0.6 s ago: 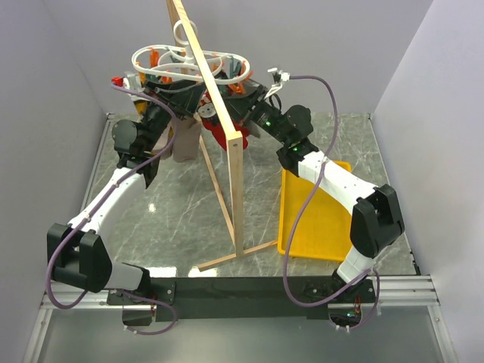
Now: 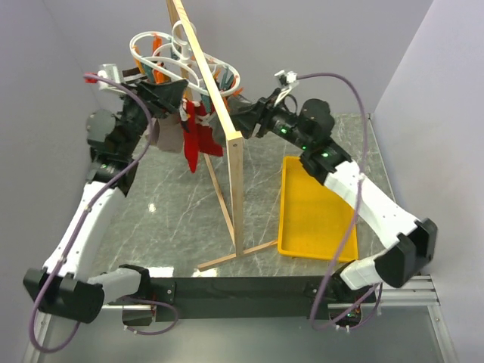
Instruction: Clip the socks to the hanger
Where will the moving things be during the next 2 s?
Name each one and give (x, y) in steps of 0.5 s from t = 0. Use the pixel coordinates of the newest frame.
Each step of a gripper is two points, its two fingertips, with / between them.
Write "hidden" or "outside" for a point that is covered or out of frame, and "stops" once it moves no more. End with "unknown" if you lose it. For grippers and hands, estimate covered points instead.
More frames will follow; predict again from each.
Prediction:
gray sock: (231, 119) (249, 116) (239, 120) (231, 124) (236, 121)
beige striped sock: (169, 121) (178, 112) (173, 113) (169, 110) (178, 107)
mustard striped sock: (138, 91) (153, 86) (154, 88) (153, 81) (161, 79)
robot's left gripper: (170, 82)/(185, 80) (137, 134)/(158, 127) (136, 193)/(157, 183) (132, 207)/(153, 195) (132, 207)/(153, 195)
robot's right gripper: (226, 116)/(238, 109) (288, 138)/(311, 135) (306, 198)/(328, 200) (303, 205)/(323, 210) (302, 204)/(323, 208)

